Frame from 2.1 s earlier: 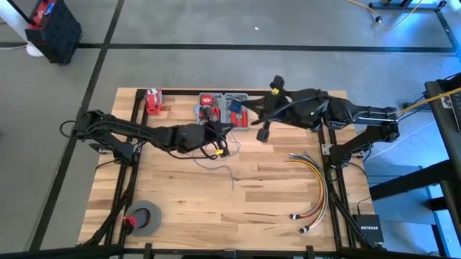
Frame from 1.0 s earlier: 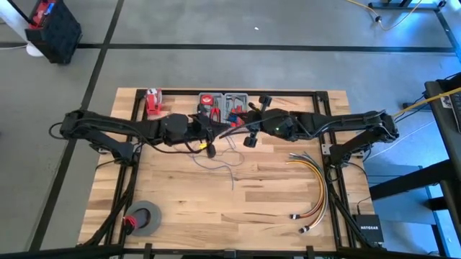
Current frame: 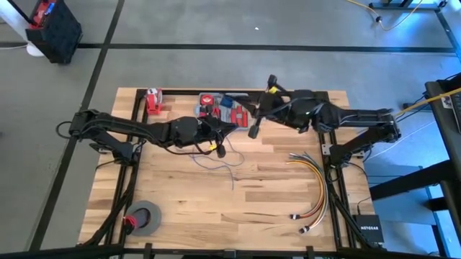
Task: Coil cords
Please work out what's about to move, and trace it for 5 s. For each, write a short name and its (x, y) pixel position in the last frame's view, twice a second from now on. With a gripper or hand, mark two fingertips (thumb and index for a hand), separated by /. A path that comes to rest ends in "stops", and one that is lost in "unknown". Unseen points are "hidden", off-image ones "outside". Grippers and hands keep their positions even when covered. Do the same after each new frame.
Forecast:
blue cord winder: (227, 102) (233, 112) (242, 126) (241, 123) (234, 120) (231, 118) (234, 121) (234, 120) (225, 117) (234, 110) (246, 105)
robot's left gripper: (240, 130)/(240, 130) (235, 125)/(235, 126) (219, 113)/(219, 113) (224, 124)/(224, 124) (232, 128)/(232, 128) (219, 117)/(219, 117) (211, 118)/(211, 119) (222, 124)/(222, 125) (235, 130)/(235, 131) stops
robot's right gripper: (235, 97)/(235, 96) (240, 109)/(240, 108) (246, 122)/(246, 122) (247, 118)/(247, 117) (234, 114)/(234, 114) (235, 120)/(235, 120) (241, 116)/(241, 116) (240, 114)/(240, 114) (229, 113)/(229, 113) (242, 104)/(242, 103) (252, 103)/(252, 103)

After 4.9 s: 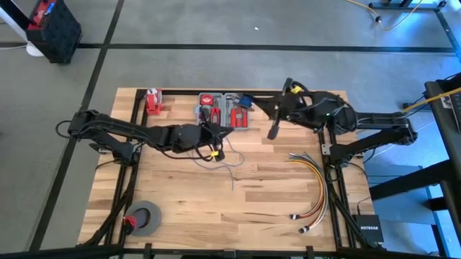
blue cord winder: (246, 101) (246, 119) (236, 117) (226, 115) (218, 114) (217, 115) (226, 123) (236, 130) (236, 128) (233, 124) (225, 119)
hand on the right: outside outside outside outside outside outside outside (196, 53)/(193, 59) (267, 54)/(262, 61) (334, 52)/(327, 58) (393, 44)/(385, 50)
robot's left gripper: (234, 130)/(234, 131) (222, 121)/(222, 121) (214, 116)/(214, 116) (225, 126)/(225, 126) (228, 128)/(228, 128) (228, 128)/(228, 128) (227, 129)/(227, 129) (217, 120)/(217, 120) (217, 127)/(218, 127) (225, 126)/(225, 127) (236, 132)/(236, 133)
robot's right gripper: (253, 98)/(253, 98) (252, 116)/(252, 116) (244, 121)/(244, 120) (231, 113)/(231, 113) (224, 109)/(224, 109) (225, 107)/(225, 107) (230, 109)/(230, 109) (242, 125)/(242, 125) (245, 120)/(245, 119) (240, 123)/(240, 123) (229, 114)/(229, 113)

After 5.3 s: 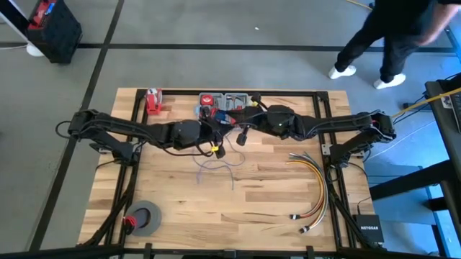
blue cord winder: (220, 116) (232, 106) (241, 112) (239, 126) (229, 120) (223, 117) (224, 112) (227, 113) (234, 122) (235, 126) (228, 124)
robot's left gripper: (237, 132)/(237, 132) (236, 133)/(237, 134) (231, 129)/(231, 130) (217, 120)/(217, 120) (226, 130)/(226, 130) (233, 132)/(233, 132) (233, 132)/(233, 132) (233, 133)/(233, 133) (218, 120)/(218, 120) (217, 124)/(217, 124) (234, 135)/(234, 135)
robot's right gripper: (226, 111)/(226, 110) (235, 102)/(235, 102) (246, 111)/(246, 111) (247, 123)/(247, 123) (235, 116)/(235, 116) (226, 113)/(226, 112) (233, 106)/(234, 105) (236, 103)/(236, 103) (241, 122)/(241, 122) (242, 123)/(243, 123) (233, 118)/(233, 118)

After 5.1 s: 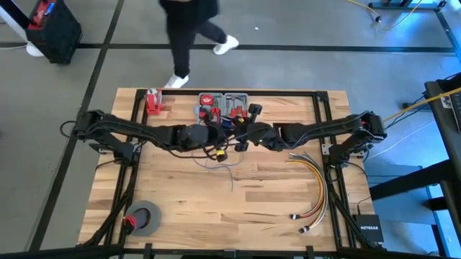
blue cord winder: (227, 124) (227, 118) (228, 118) (228, 118) (233, 122) (238, 127) (239, 129) (233, 127) (229, 125) (234, 118) (240, 112)
robot's left gripper: (235, 134)/(235, 134) (236, 132)/(236, 132) (237, 131)/(237, 131) (233, 125)/(233, 125) (231, 127)/(231, 127) (231, 128)/(231, 128) (220, 124)/(220, 124) (227, 134)/(227, 134) (235, 136)/(235, 136) stops
robot's right gripper: (232, 117)/(232, 117) (235, 113)/(235, 112) (236, 110)/(236, 109) (236, 115)/(236, 115) (239, 115)/(239, 114) (242, 113)/(242, 112) (250, 134)/(250, 134) (247, 126)/(247, 125) (233, 123)/(233, 122) (239, 114)/(239, 114) (250, 107)/(250, 107)

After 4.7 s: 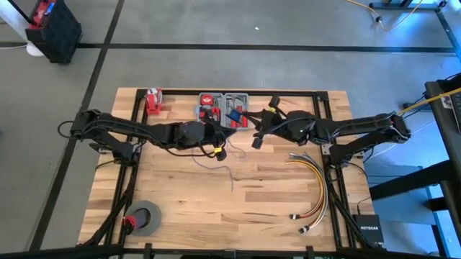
blue cord winder: (236, 115) (243, 109) (242, 125) (245, 125) (246, 123) (247, 123) (249, 122) (251, 120) (255, 119) (260, 124) (264, 127)
robot's left gripper: (236, 134)/(236, 134) (236, 134)/(236, 134) (233, 132)/(233, 132) (232, 123)/(232, 123) (225, 112)/(225, 112) (242, 127)/(242, 127) (259, 133)/(259, 133) (257, 127)/(257, 127) (256, 128)/(256, 128) (255, 128)/(255, 128) (251, 127)/(251, 127)
robot's right gripper: (243, 111)/(244, 111) (253, 105)/(253, 105) (247, 122)/(247, 122) (252, 121)/(252, 120) (252, 122)/(252, 122) (254, 118)/(254, 118) (253, 119)/(254, 118) (255, 116)/(255, 116) (261, 119)/(261, 118) (267, 122)/(267, 122) (271, 126)/(271, 126)

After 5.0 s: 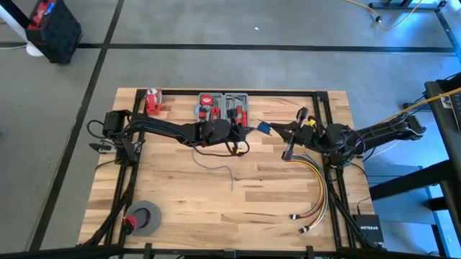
blue cord winder: (264, 127) (261, 129) (255, 122) (251, 117) (250, 119) (258, 124) (267, 129) (265, 125) (257, 120) (255, 116) (253, 112)
thin pale purple cord: (216, 151) (212, 150) (214, 150) (215, 150) (215, 151) (219, 153) (223, 151) (219, 149) (218, 148) (222, 150) (226, 151)
robot's left gripper: (251, 127)/(251, 127) (234, 108)/(234, 108) (241, 118)/(241, 118) (253, 132)/(253, 132) (259, 130)/(259, 130) (257, 131)/(257, 131) (253, 134)/(253, 134) (238, 113)/(238, 113) (230, 107)/(230, 107) (244, 119)/(244, 119) (256, 120)/(256, 120)
robot's right gripper: (271, 126)/(271, 126) (268, 127)/(268, 127) (259, 119)/(259, 119) (258, 114)/(258, 114) (255, 117)/(255, 117) (265, 122)/(265, 122) (274, 128)/(274, 127) (272, 124)/(272, 124) (264, 119)/(264, 118) (260, 111)/(260, 111) (259, 111)/(259, 111)

